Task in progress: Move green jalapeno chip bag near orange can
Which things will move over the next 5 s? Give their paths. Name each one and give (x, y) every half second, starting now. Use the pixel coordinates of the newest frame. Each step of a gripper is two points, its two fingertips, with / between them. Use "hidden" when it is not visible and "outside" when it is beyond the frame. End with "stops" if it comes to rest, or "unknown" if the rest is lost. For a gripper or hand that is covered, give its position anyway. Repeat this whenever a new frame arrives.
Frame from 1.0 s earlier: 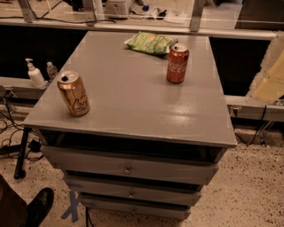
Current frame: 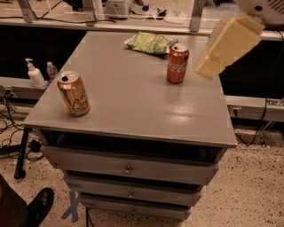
robot gripper with yellow fingers: (204, 77)/(197, 70) (183, 70)/(177, 64) (163, 64)/(158, 58) (146, 57)/(142, 52) (138, 52)/(134, 47) (134, 50)/(131, 45) (135, 52)/(132, 48) (137, 55)/(134, 50) (139, 56)/(136, 51) (147, 55)/(145, 51) (155, 55)/(153, 50)

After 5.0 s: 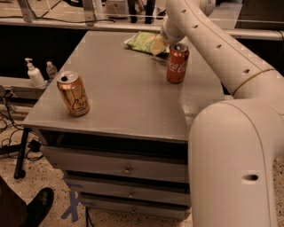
green jalapeno chip bag: (150, 43) (150, 43) (147, 43) (141, 43) (127, 51) (112, 66) (104, 75) (101, 80) (100, 81) (106, 84) (112, 87)
robot gripper with yellow fingers: (155, 55)/(153, 50) (163, 51)/(161, 47) (162, 46)/(159, 42) (156, 41)/(153, 36) (144, 40)/(142, 35) (129, 51)/(127, 46) (120, 61)/(118, 57) (115, 67)/(113, 63) (114, 69)/(112, 64) (110, 76)/(109, 69) (111, 85)/(109, 78)

